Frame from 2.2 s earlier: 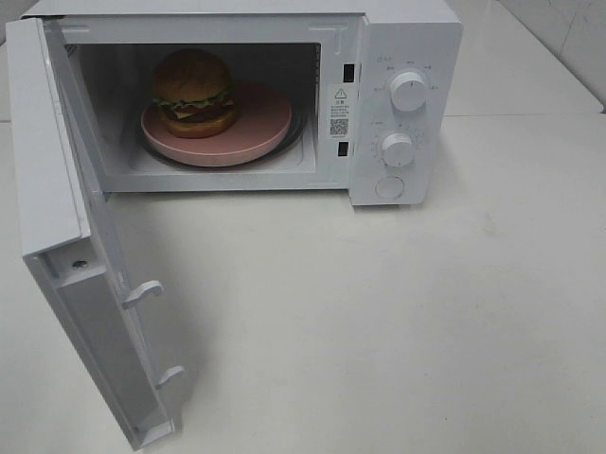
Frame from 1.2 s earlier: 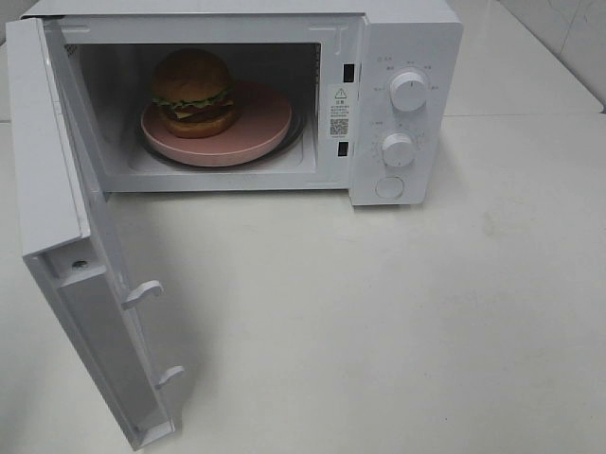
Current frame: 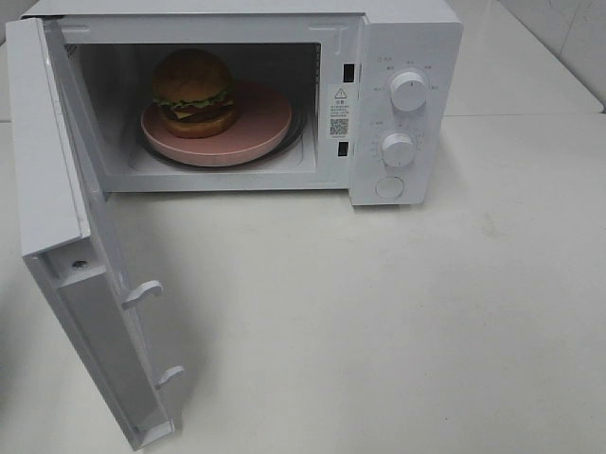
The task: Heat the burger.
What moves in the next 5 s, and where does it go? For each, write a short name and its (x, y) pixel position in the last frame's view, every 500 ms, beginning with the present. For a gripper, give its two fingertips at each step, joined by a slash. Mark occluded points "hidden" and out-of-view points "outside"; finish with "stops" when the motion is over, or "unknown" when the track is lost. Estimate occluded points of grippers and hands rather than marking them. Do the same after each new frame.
white microwave door: (80, 227) (92, 222) (104, 217) (137, 193) (199, 140) (204, 124) (204, 120) stops
left gripper: outside outside outside (99, 163)/(103, 171) (181, 126)/(186, 133) (255, 93)/(259, 99) (297, 76)/(302, 82) (321, 73)/(326, 78) (323, 100)/(329, 106) (327, 172)/(336, 178) (275, 214)/(285, 222)

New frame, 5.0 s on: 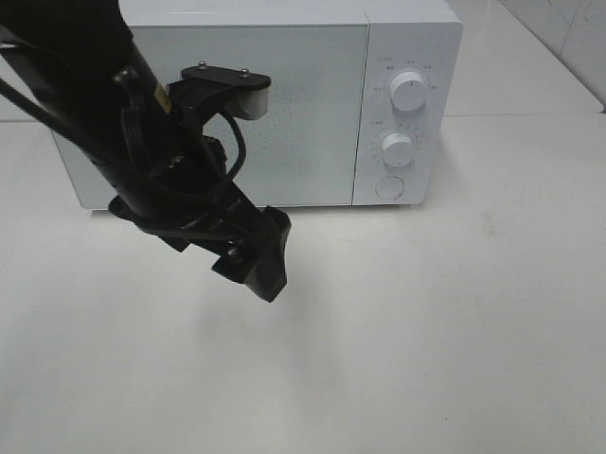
left gripper: (275, 214)/(285, 222) (110, 124)/(119, 132) outside outside outside outside outside outside outside outside outside

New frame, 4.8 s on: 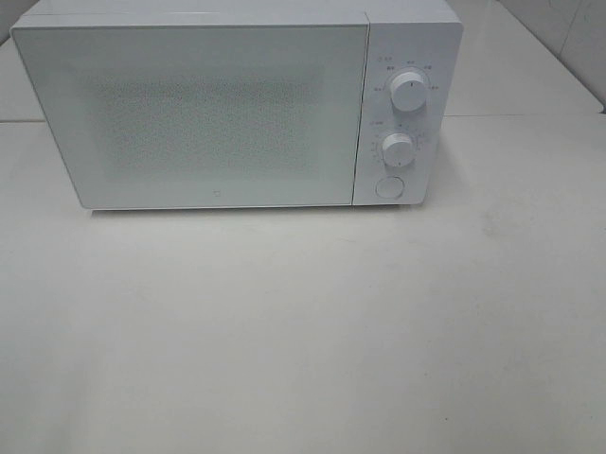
right gripper: outside outside outside (577, 83)/(585, 75) (561, 104)/(579, 98) (512, 137)/(574, 139) (457, 155)/(540, 158) (401, 164)/(487, 161) (367, 153)/(447, 151) (361, 144)/(437, 143) (364, 147)/(432, 146)

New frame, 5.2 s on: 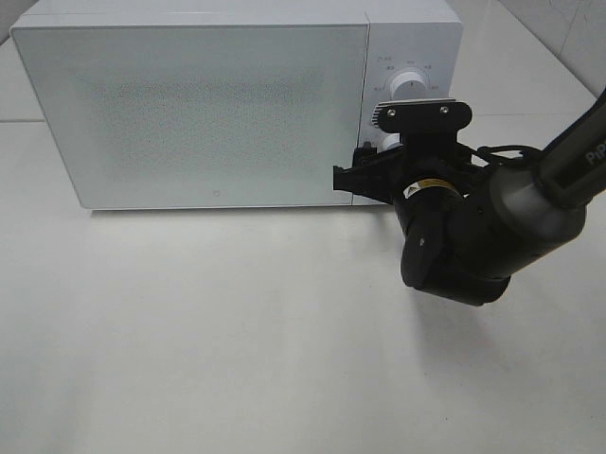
right gripper: (365, 149)/(430, 148) (374, 147)/(422, 148) (382, 146)/(414, 149) (385, 143)/(410, 154) (393, 135)/(402, 164) (400, 133)/(396, 166) (399, 133)/(396, 166) (396, 133)/(396, 169) (380, 136)/(397, 176) (367, 150)/(396, 179) (358, 178)/(392, 178)

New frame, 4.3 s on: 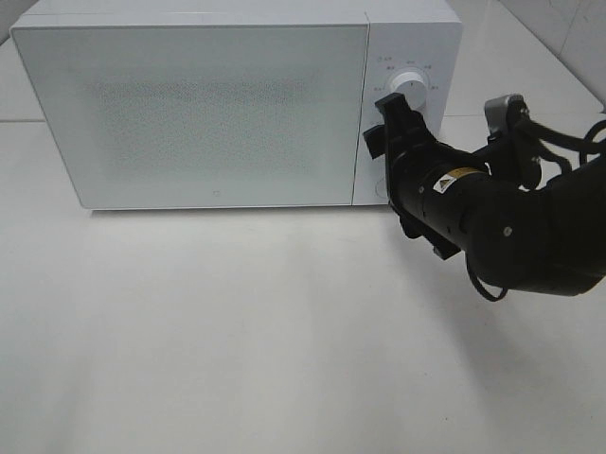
right gripper: (371, 138)/(398, 180) (362, 167)/(394, 178) (352, 196)/(390, 177) (389, 240)/(443, 194) (501, 239)/(548, 201) outside outside outside outside outside outside

